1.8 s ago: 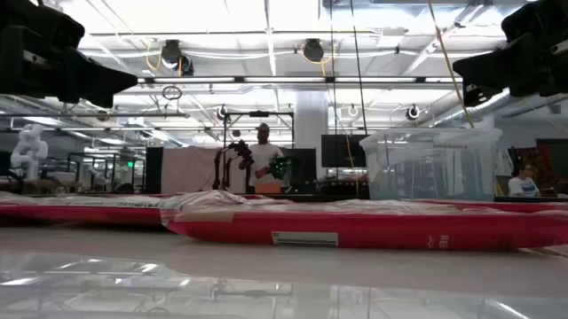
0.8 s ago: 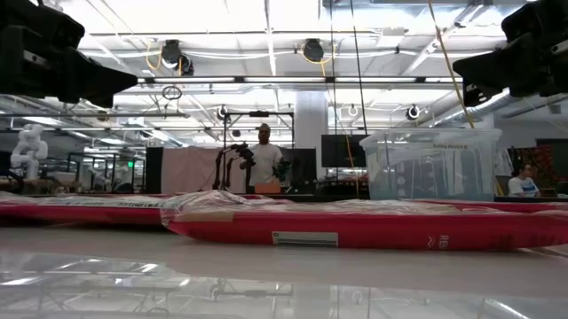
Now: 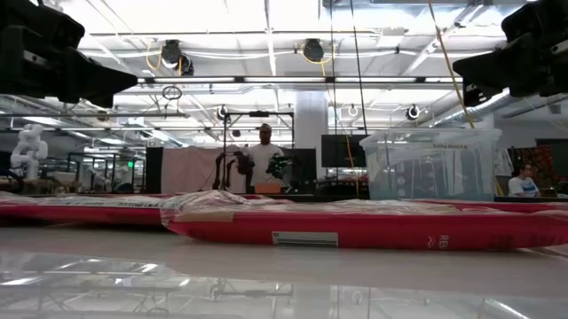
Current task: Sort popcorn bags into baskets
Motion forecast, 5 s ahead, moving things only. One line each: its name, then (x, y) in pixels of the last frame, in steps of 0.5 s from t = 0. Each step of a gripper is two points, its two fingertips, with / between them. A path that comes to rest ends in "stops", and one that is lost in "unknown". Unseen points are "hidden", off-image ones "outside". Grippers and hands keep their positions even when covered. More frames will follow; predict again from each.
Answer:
robot's left gripper: (136, 81)/(135, 81) (136, 81)/(135, 81) (136, 81)/(135, 81) (136, 81)/(135, 81) (136, 80)/(135, 80) (136, 75)/(135, 75) (137, 74)/(136, 73) (135, 42)/(134, 41) outside (163, 17)/(162, 16) (195, 65)/(194, 64)
robot's right gripper: (459, 70)/(459, 70) (459, 70)/(459, 70) (459, 70)/(459, 70) (459, 69)/(459, 69) (449, 64)/(449, 64) outside outside (417, 12)/(417, 12) (445, 63)/(445, 63) (500, 103)/(498, 105) (562, 154)/(531, 165)

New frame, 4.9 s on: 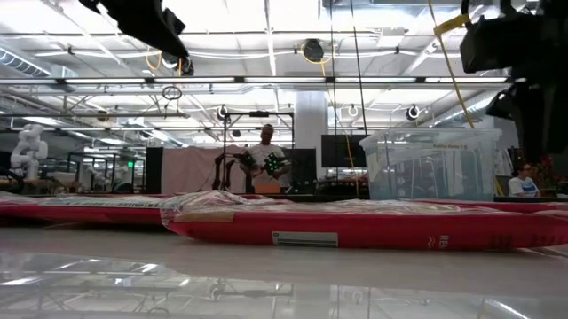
red popcorn bag: (497, 207) (497, 206) (499, 205) (503, 205) (508, 205) (514, 203) (485, 200) (412, 173) (358, 143) (363, 137) (353, 134)
robot's left gripper: (188, 60)/(187, 59) (212, 69)/(211, 69) (221, 61)/(220, 61) (253, 70)/(253, 70) (279, 88)/(279, 88) (280, 90)/(280, 90) (283, 87)/(282, 87) (290, 95)/(290, 94) (311, 125)/(321, 120) (327, 172)/(335, 169) (319, 153)/(319, 153)
robot's right gripper: (553, 146)/(532, 157) outside/(531, 200) (520, 193)/(519, 193) (435, 157)/(435, 157) (446, 173)/(442, 176) (450, 211)/(444, 212) (425, 199)/(425, 199) (367, 132)/(367, 132) (355, 81)/(355, 81) (357, 77)/(357, 77) (360, 80)/(360, 80)

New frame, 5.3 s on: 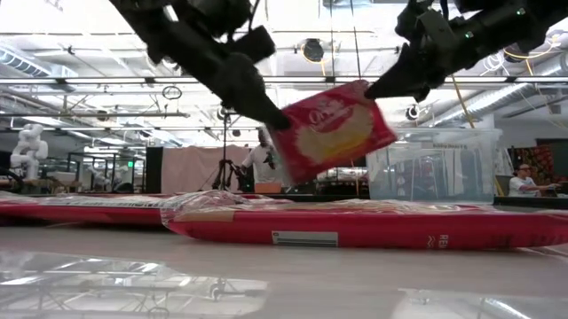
red popcorn bag: (330, 133) (302, 148) (301, 150) (300, 151) (315, 142) (364, 102) (398, 94) (411, 132) (416, 149) (420, 160) (423, 179)
robot's left gripper: (285, 125)/(285, 125) (257, 136)/(256, 136) (255, 138)/(254, 138) (255, 138)/(254, 138) (250, 125)/(251, 126) (250, 116)/(254, 116) (262, 111)/(265, 110) (262, 106)/(263, 104) stops
robot's right gripper: (369, 95)/(369, 96) (360, 104)/(363, 111) (324, 108)/(328, 116) (321, 128)/(321, 128) (338, 114)/(338, 114) (384, 67)/(384, 67) (409, 65)/(409, 65) (410, 111)/(410, 111) (416, 136)/(416, 136) (420, 139)/(425, 139) (419, 138)/(427, 136)

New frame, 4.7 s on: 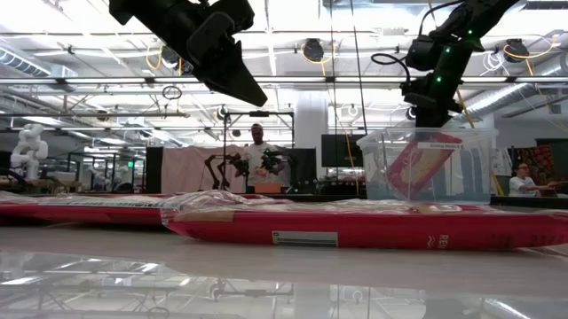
red popcorn bag: (422, 165) (425, 188) (426, 198) stops
red popcorn bag: (222, 202) (222, 202) (222, 202) (222, 202) (223, 202) (224, 203) (238, 181) (263, 135) (264, 121) (276, 107) (294, 97)
robot's left gripper: (263, 104)/(265, 101) (264, 110)/(265, 108) (267, 122)/(268, 121) (237, 139)/(232, 139) (243, 175)/(227, 191) (243, 210)/(240, 226) (249, 174)/(249, 175) (239, 76)/(239, 76) (248, 65)/(248, 65) (250, 56)/(250, 56) (255, 59)/(253, 57)
robot's right gripper: (416, 137)/(423, 137) (415, 135)/(424, 131) (382, 108)/(390, 109) (360, 81)/(363, 88) (357, 73)/(356, 82) (346, 91)/(347, 102) (345, 90)/(346, 101) (322, 65)/(330, 75) (311, 138)/(322, 137) (293, 168)/(300, 166) (338, 128)/(338, 128)

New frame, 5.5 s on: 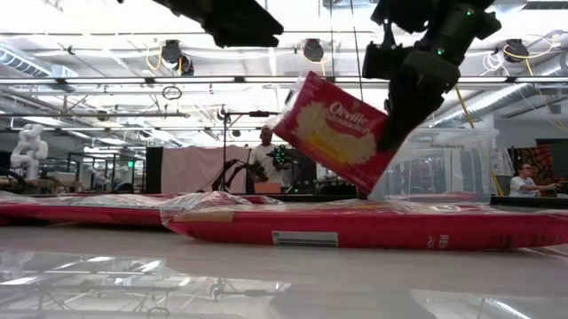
red popcorn bag: (336, 132) (335, 142) (301, 133) (268, 124) (276, 107) (283, 89) (302, 80) (339, 83) (384, 83) (412, 104) (413, 143)
robot's left gripper: (280, 43)/(285, 33) (317, 106)/(320, 101) (309, 115)/(309, 115) (262, 110)/(262, 109) (254, 88)/(254, 87) (274, 72)/(274, 71) (274, 75)/(275, 71) (256, 95)/(265, 86) (256, 110)/(261, 103) stops
robot's right gripper: (382, 148)/(382, 149) (380, 153)/(379, 153) (370, 145)/(370, 146) (361, 125)/(362, 127) (328, 97)/(332, 102) (322, 80)/(324, 86) (326, 81)/(327, 81) (376, 72)/(376, 72) (425, 51)/(425, 51) (423, 92)/(423, 92) (422, 123)/(422, 123)

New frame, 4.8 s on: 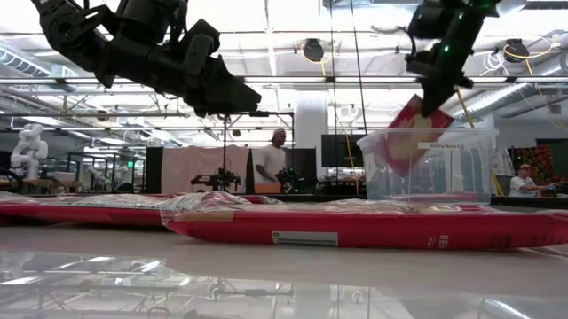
red popcorn bag: (413, 136) (413, 153) (417, 169) (421, 184) (423, 193) stops
red popcorn bag: (96, 211) (96, 211) (96, 211) (96, 211) (96, 211) (96, 211) (96, 211) (96, 211) (100, 212) (126, 208) (167, 184)
robot's left gripper: (257, 106)/(260, 99) (257, 106)/(260, 99) (258, 104)/(261, 97) (257, 108)/(259, 102) (244, 135)/(247, 132) (239, 141)/(239, 138) (213, 147)/(201, 143) (113, 149)/(64, 150) (86, 170)/(3, 189) (88, 215)/(62, 227) (135, 133)/(134, 133)
robot's right gripper: (424, 115)/(425, 115) (422, 130)/(423, 130) (422, 129)/(429, 128) (409, 130)/(416, 129) (380, 86)/(385, 89) (381, 86)/(379, 94) (375, 80)/(369, 94) (353, 102)/(351, 114) (352, 100)/(350, 112) (349, 97)/(347, 109) (330, 92)/(331, 103)

